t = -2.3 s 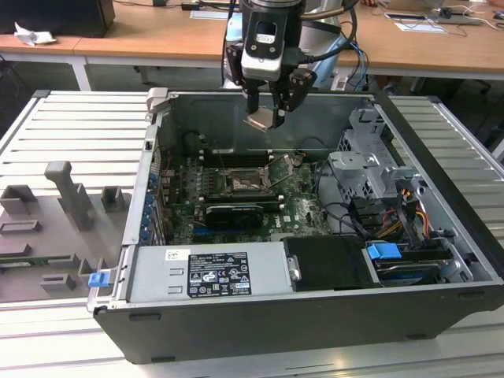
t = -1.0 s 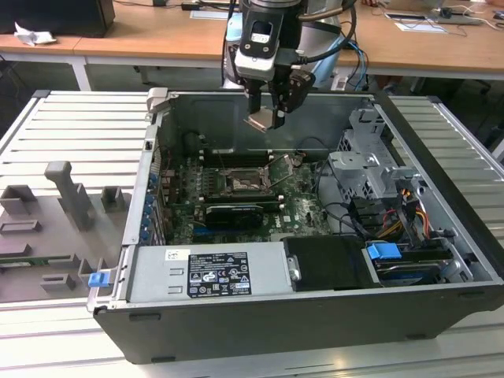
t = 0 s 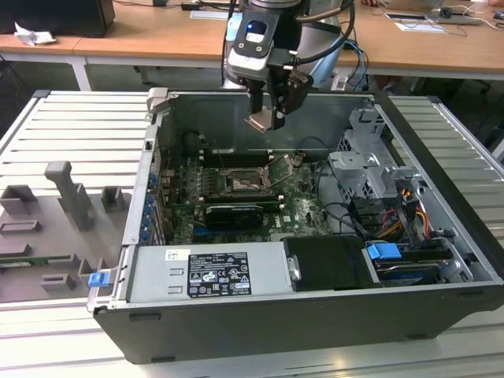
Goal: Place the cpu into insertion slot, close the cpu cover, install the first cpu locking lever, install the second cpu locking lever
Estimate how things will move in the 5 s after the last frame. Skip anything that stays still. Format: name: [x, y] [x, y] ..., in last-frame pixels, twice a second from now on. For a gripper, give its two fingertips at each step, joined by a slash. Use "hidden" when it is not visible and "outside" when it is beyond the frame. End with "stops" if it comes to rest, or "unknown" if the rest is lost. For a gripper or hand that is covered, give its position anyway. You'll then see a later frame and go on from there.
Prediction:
square silver CPU: [262, 120] [263, 120] [263, 120] [263, 121] [262, 122] [262, 123] [259, 128] [258, 132] stops
gripper: [276, 130]/[257, 116] [276, 130]/[258, 116] [276, 130]/[258, 116] [275, 131]/[259, 117] [275, 132]/[261, 117] [273, 135]/[263, 118] [268, 139]/[260, 123] [266, 144]/[258, 128] [265, 147]/[259, 130] stops

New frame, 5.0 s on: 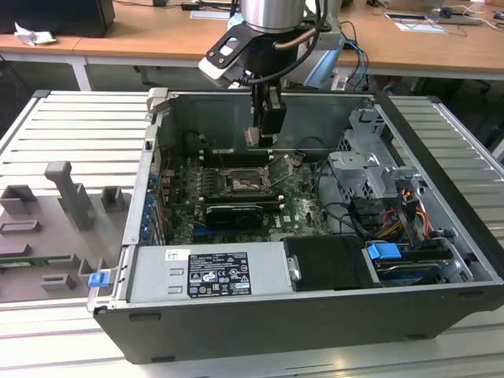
square silver CPU: [257, 136] [257, 139] [257, 144] [256, 148] [255, 153] [253, 159] [251, 164] [249, 170] [247, 173] stops
gripper: [265, 148]/[260, 131] [264, 151]/[260, 134] [264, 156]/[259, 139] [263, 160]/[258, 143] [262, 166]/[257, 149] [259, 171]/[255, 154] [254, 178]/[251, 161] [252, 182]/[249, 166] [251, 183]/[248, 167] stops

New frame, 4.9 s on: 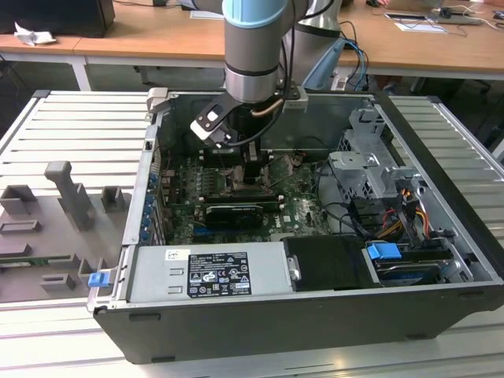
gripper: [249, 185]/[247, 169] [248, 187]/[247, 170] [248, 189]/[246, 173] [248, 190]/[246, 174] [248, 190]/[246, 174] [248, 191]/[246, 173] [247, 185]/[246, 175] [247, 179]/[247, 179] [247, 177]/[247, 177] stops

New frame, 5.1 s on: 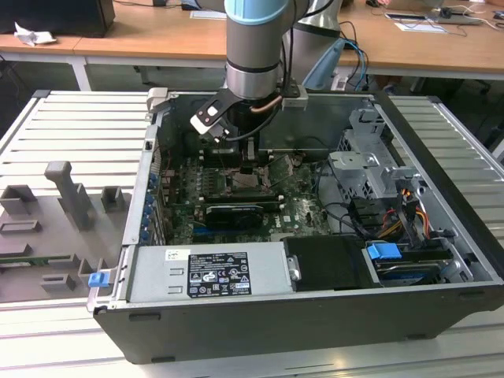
gripper: [247, 175]/[247, 174] [247, 174]/[247, 174] [247, 168]/[247, 168] [248, 159]/[248, 159] [248, 161]/[248, 161] [254, 161]/[254, 160] [256, 156]/[256, 156] [266, 157]/[266, 157] [269, 159]/[269, 159] [273, 159]/[273, 159] [276, 159]/[276, 159]

